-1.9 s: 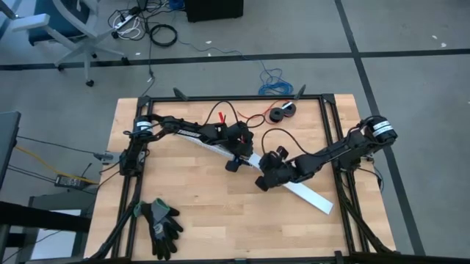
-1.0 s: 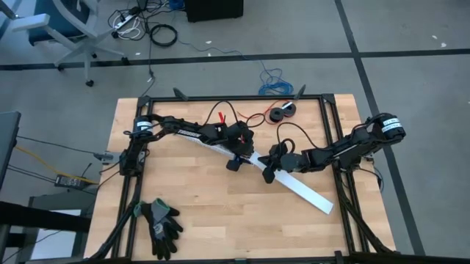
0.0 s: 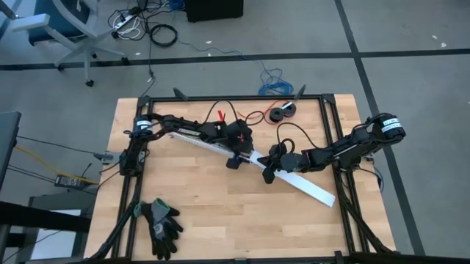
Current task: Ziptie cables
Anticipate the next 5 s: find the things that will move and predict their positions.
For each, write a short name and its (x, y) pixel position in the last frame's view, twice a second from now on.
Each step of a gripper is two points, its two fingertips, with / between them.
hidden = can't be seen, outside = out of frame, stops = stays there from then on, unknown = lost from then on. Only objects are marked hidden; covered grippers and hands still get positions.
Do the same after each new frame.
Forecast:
robot's left gripper: (254, 150)/(249, 162) (252, 151)/(248, 163) (250, 150)/(245, 162) (249, 151)/(245, 161) (249, 151)/(246, 160) (248, 152)/(245, 160) (248, 151)/(243, 162) (244, 147)/(239, 159) stops
robot's right gripper: (257, 159)/(257, 159) (257, 159)/(257, 159) (257, 159)/(257, 159) (257, 159)/(257, 159) (257, 156)/(257, 156) (251, 156)/(251, 156) (251, 156)/(251, 156) (251, 157)/(251, 157) (251, 157)/(251, 157) (250, 156)/(250, 156) (248, 152)/(248, 152)

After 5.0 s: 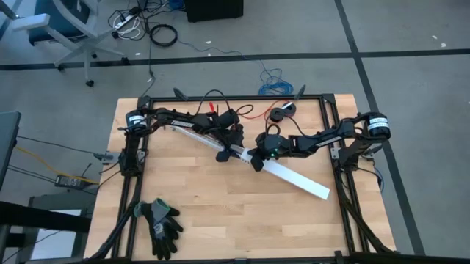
white duct cover: (285, 175) (286, 175) (292, 177) (293, 181) (294, 179) stops
robot's left gripper: (244, 149)/(240, 158) (244, 149)/(241, 157) (251, 151)/(247, 160) (252, 152)/(248, 164) (248, 148)/(243, 160) (241, 144)/(236, 158) (245, 147)/(240, 160) stops
robot's right gripper: (248, 152)/(248, 152) (244, 151)/(244, 151) (244, 152)/(244, 152) (248, 153)/(248, 153) (251, 154)/(251, 154) (251, 153)/(251, 153) (250, 152)/(250, 152) (250, 152)/(250, 152) (249, 153)/(249, 153) (253, 158)/(253, 158) (256, 161)/(256, 161)

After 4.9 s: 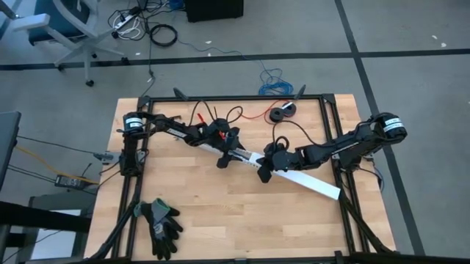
white duct cover: (295, 176) (295, 176) (287, 169) (287, 169) (287, 169) (287, 169) (287, 169) (287, 169) (286, 168) (281, 166) (281, 166)
robot's left gripper: (246, 151)/(243, 160) (246, 151)/(243, 160) (246, 151)/(243, 160) (247, 150)/(243, 162) (241, 145)/(237, 159) stops

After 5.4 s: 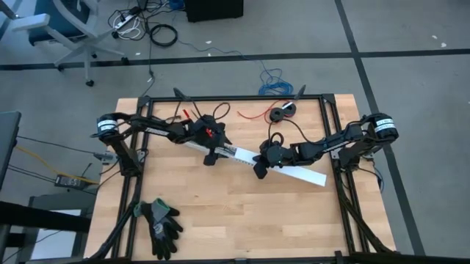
robot's right gripper: (253, 159)/(253, 159) (253, 159)/(253, 159) (254, 157)/(254, 157) (266, 161)/(266, 161) (251, 154)/(251, 154) (265, 156)/(265, 156) (252, 154)/(252, 154) stops

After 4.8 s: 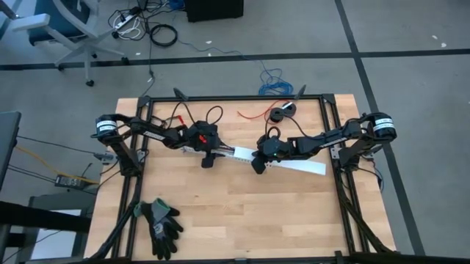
white duct cover: (280, 161) (280, 159) (275, 156) (271, 156) (271, 155) (271, 155) (271, 155) (271, 153) (269, 153) (265, 151) (272, 154)
slotted wire duct with cables: (228, 155) (228, 155) (228, 154) (229, 155) (230, 153) (230, 153) (229, 154) (229, 154) (230, 154) (232, 155) (238, 157)
robot's right gripper: (252, 155)/(252, 155) (268, 153)/(268, 153) (255, 156)/(255, 156) (246, 155)/(246, 155) (246, 155)/(246, 155) (247, 155)/(247, 155) (247, 155)/(247, 155) (262, 153)/(262, 153) (254, 154)/(254, 154) (244, 154)/(244, 154) (251, 155)/(251, 155)

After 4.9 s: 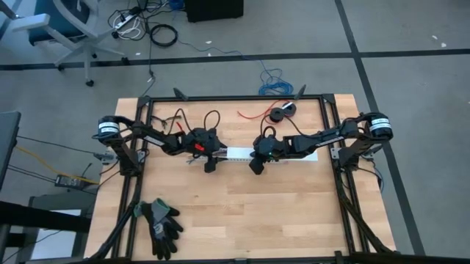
white duct cover: (272, 154) (272, 154) (272, 154) (272, 153) (271, 154) (271, 153) (271, 151) (270, 151) (269, 151) (265, 151) (261, 151)
robot's left gripper: (228, 148)/(228, 159) (229, 148)/(229, 159) (229, 148)/(229, 160) (221, 148)/(220, 159) (216, 149)/(216, 161) stops
robot's right gripper: (251, 155)/(251, 155) (251, 155)/(251, 155) (251, 155)/(251, 155) (251, 155)/(251, 155) (251, 155)/(251, 155) (252, 156)/(252, 156) (268, 154)/(268, 154) (239, 152)/(239, 152) (248, 150)/(248, 150) (233, 155)/(233, 155) (231, 155)/(231, 155)

